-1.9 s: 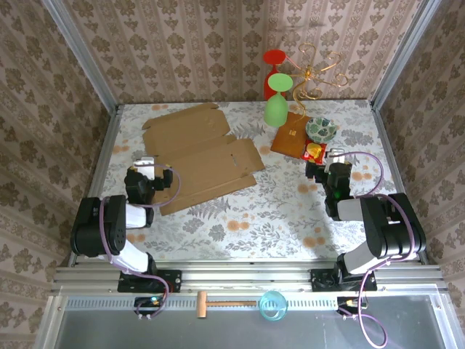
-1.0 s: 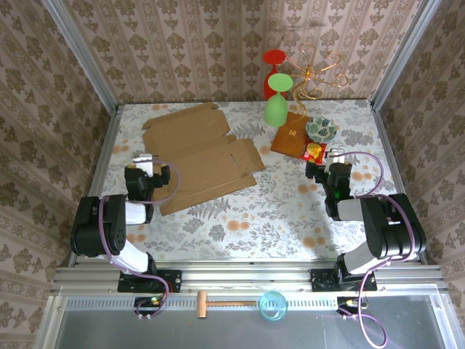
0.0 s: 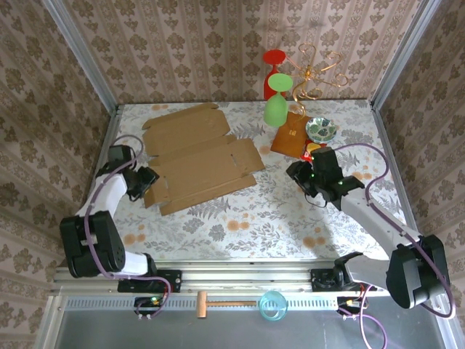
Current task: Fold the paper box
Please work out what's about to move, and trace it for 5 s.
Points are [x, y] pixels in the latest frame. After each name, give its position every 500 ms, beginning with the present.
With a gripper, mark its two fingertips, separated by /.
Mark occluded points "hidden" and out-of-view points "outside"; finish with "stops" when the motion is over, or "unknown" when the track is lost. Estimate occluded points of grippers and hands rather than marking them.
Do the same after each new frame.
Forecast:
brown cardboard box: [199, 160] [199, 160] [199, 160] [198, 157] [197, 153] [198, 149] [199, 147] [199, 147] [198, 147] [198, 141] [200, 126]
robot's left gripper: [148, 188]/[156, 179] [161, 212]/[164, 199] [155, 203]/[156, 193] [156, 205]/[156, 197] [153, 191]/[153, 190] [155, 184]/[155, 184] [158, 182]/[158, 182] [158, 182]/[158, 182] [158, 182]/[158, 182] [156, 183]/[155, 178] [109, 162]/[113, 146]
robot's right gripper: [290, 171]/[298, 179] [281, 167]/[287, 177] [278, 166]/[283, 177] [278, 168]/[283, 179] [279, 176]/[283, 188] [265, 176]/[269, 192] [232, 159]/[234, 174] [219, 163]/[221, 171] [218, 165]/[220, 173] [217, 164]/[217, 165] [206, 121]/[206, 122]

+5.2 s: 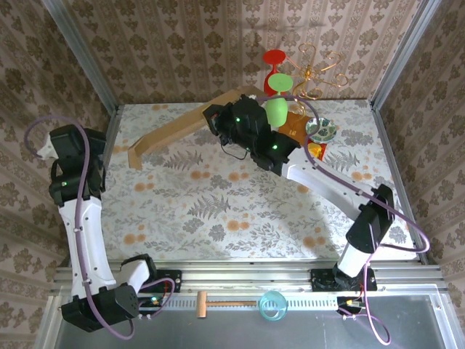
brown cardboard box: [201, 120] [206, 131] [219, 169] [226, 177] [228, 179] [229, 180] [229, 181] [228, 182] [228, 184] stops
robot's left gripper: [88, 154]/[93, 137] [85, 138]/[92, 121] [117, 135]/[126, 121] [156, 150]/[164, 138] [170, 158]/[179, 147] [176, 155]/[186, 143] [169, 144]/[178, 131] [179, 152]/[189, 141] [188, 148]/[191, 145] stops
robot's right gripper: [204, 112]/[204, 112] [216, 87]/[216, 87] [220, 128]/[220, 128] [227, 139]/[227, 139] [229, 140]/[230, 140] [232, 139]/[232, 139] [233, 140]/[233, 140] [235, 140]/[235, 140] [235, 142]/[235, 142] [234, 139]/[234, 147] [232, 141]/[232, 147]

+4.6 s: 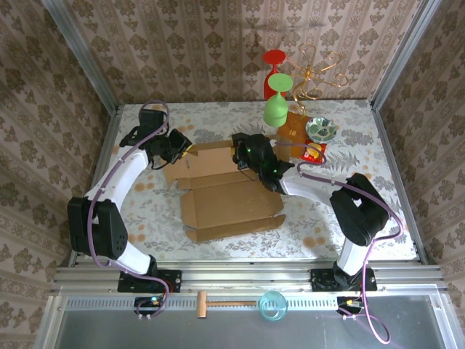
brown cardboard box: [228, 186] [228, 188] [230, 186] [233, 181] [236, 177] [236, 175] [236, 172] [237, 172] [239, 174] [240, 179] [242, 185]
robot's left gripper: [189, 148]/[190, 146] [188, 148]/[189, 146] [185, 151]/[189, 145] [142, 169]/[145, 162] [170, 184]/[171, 178] [179, 178]/[180, 171] [181, 173]/[181, 167] [191, 170]/[191, 163] [198, 172]/[199, 165] [193, 182]/[197, 174] [177, 193]/[184, 183]
robot's right gripper: [233, 137]/[233, 145] [231, 139]/[231, 145] [229, 139]/[229, 140] [239, 132]/[239, 133] [242, 133]/[242, 134] [244, 131]/[244, 132] [249, 127]/[249, 128] [250, 127]/[250, 128] [251, 127]/[251, 127] [252, 133]/[252, 134] [249, 135]/[249, 136]

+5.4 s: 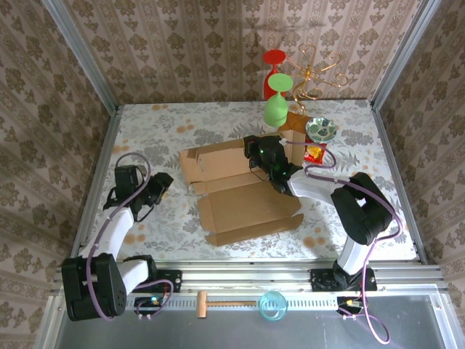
brown cardboard box: [244, 186] [250, 189] [253, 187] [256, 185] [256, 185] [256, 184] [257, 184] [256, 185] [255, 187] stops
robot's left gripper: [167, 189]/[172, 180] [176, 176]/[183, 174] [190, 175]/[199, 176] [196, 176]/[205, 179] [200, 177]/[208, 181] [201, 180]/[209, 184] [204, 180]/[214, 184] [204, 179]/[215, 183] [204, 174]/[215, 176] [205, 171]/[210, 171] [205, 170]/[206, 170]

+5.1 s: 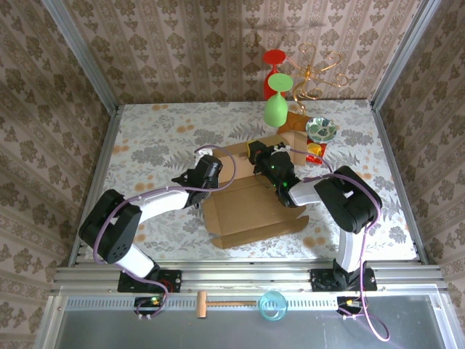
brown cardboard box: [254, 189] [252, 190] [243, 193] [244, 194] [245, 195] [243, 196] [243, 196] [237, 194] [232, 191] [230, 191] [229, 188]
robot's left gripper: [205, 170]/[206, 170] [203, 169]/[204, 169] [195, 171]/[196, 171] [198, 172]/[198, 172] [198, 173]/[199, 173] [196, 175]/[202, 176] [199, 179]/[200, 179] [199, 176]/[200, 176] [186, 173]/[187, 173] stops
robot's right gripper: [247, 143]/[247, 143] [248, 142]/[248, 152] [274, 139]/[274, 152] [278, 149]/[279, 162] [264, 153]/[265, 161] [262, 152]/[262, 154] [262, 153]/[262, 154] [266, 155]/[269, 167] [284, 135]/[291, 145] [264, 142]/[273, 151] [260, 139]/[264, 146]

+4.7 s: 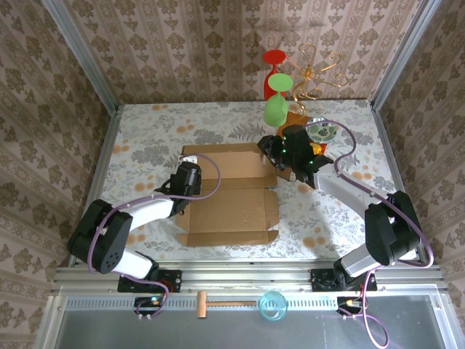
brown cardboard box: [230, 192] [229, 186] [227, 176] [225, 169] [226, 166] [228, 167] [229, 167] [221, 167] [220, 170] stops
robot's left gripper: [188, 175]/[189, 175] [186, 169]/[187, 169] [179, 162]/[180, 162] [176, 159]/[177, 159] [177, 157]/[177, 157] [180, 158]/[180, 158] [179, 158]/[180, 158] [171, 155]/[172, 155] [179, 152]/[179, 152] [183, 150]/[183, 151] [183, 150]/[183, 151]
robot's right gripper: [260, 143]/[266, 150] [271, 138]/[276, 147] [290, 169]/[293, 174] [281, 155]/[284, 161] [278, 155]/[280, 158] [269, 149]/[271, 152] [262, 151]/[266, 155] [291, 126]/[295, 128] [288, 133]/[294, 131] [281, 138]/[286, 134] [275, 145]/[279, 139]

